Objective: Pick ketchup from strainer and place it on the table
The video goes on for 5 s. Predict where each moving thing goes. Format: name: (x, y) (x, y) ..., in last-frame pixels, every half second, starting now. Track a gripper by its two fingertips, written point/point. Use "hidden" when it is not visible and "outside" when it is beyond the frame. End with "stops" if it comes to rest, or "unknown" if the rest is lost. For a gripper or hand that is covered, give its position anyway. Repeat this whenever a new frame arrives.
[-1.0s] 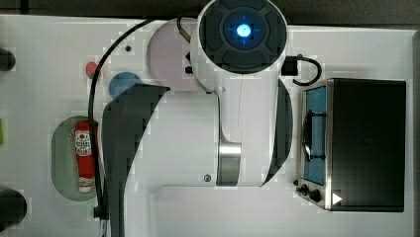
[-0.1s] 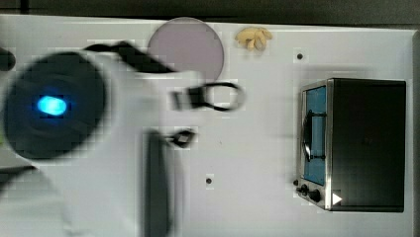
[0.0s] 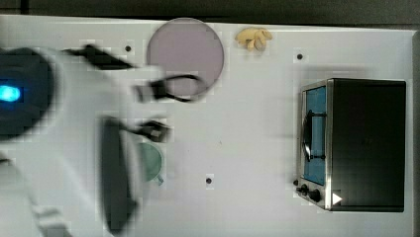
red ketchup bottle: hidden (86, 155) (86, 155) (87, 155) (88, 154) (87, 152) (74, 146) (67, 131) (117, 110) hidden (229, 129)
gripper: (154, 127)/(112, 107) (74, 156)/(35, 154) (62, 155)/(26, 159) (91, 151)/(61, 153) (99, 154)/(72, 155) (99, 153)/(79, 153) (80, 147)/(56, 144) (67, 143)/(40, 139) (128, 113)/(106, 106) (229, 97)/(209, 86) (254, 114)/(235, 104)

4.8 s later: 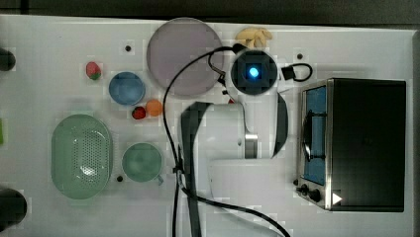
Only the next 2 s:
red ketchup bottle: (229, 129) hidden hidden (214, 141) (214, 141)
gripper: (256, 100)/(236, 89) (239, 136)/(220, 128) (229, 145)/(204, 136) (238, 130)/(211, 118) (245, 101)/(213, 79)

